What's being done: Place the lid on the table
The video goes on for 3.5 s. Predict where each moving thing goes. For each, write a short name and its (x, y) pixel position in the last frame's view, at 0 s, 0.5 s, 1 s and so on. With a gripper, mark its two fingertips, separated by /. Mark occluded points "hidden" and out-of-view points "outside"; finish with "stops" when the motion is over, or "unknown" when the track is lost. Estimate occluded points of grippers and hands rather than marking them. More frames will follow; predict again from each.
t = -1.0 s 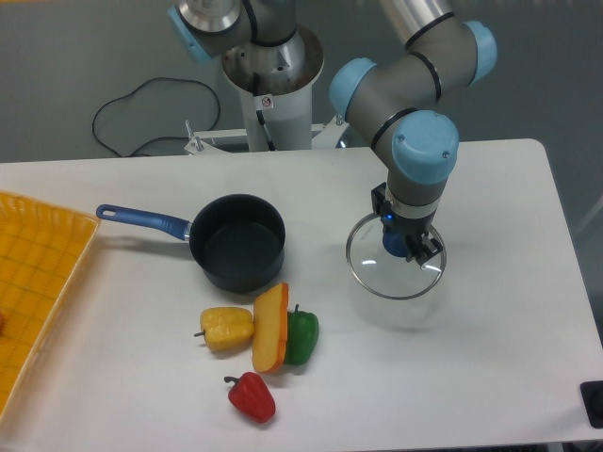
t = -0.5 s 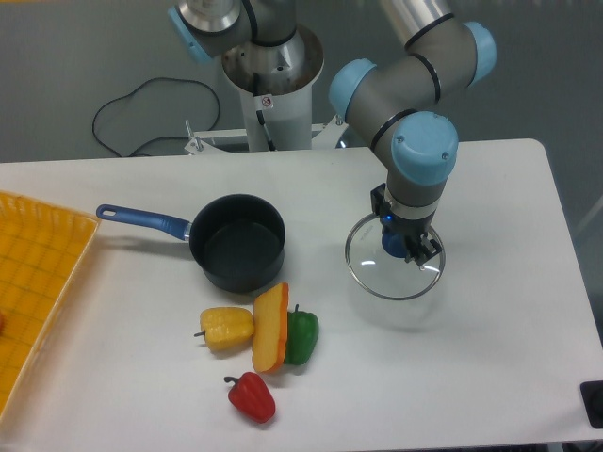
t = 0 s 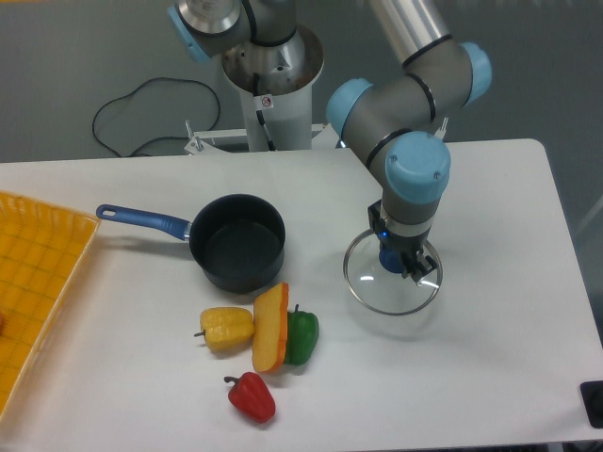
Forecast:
glass lid with blue knob: (392, 271) (392, 283) stops
gripper: (403, 270)/(389, 253) (402, 284)/(389, 267) (400, 282)/(386, 265) (396, 283)/(383, 265) (396, 284)/(382, 265) (396, 285)/(380, 264) (400, 287)/(381, 260) (402, 289)/(378, 257)

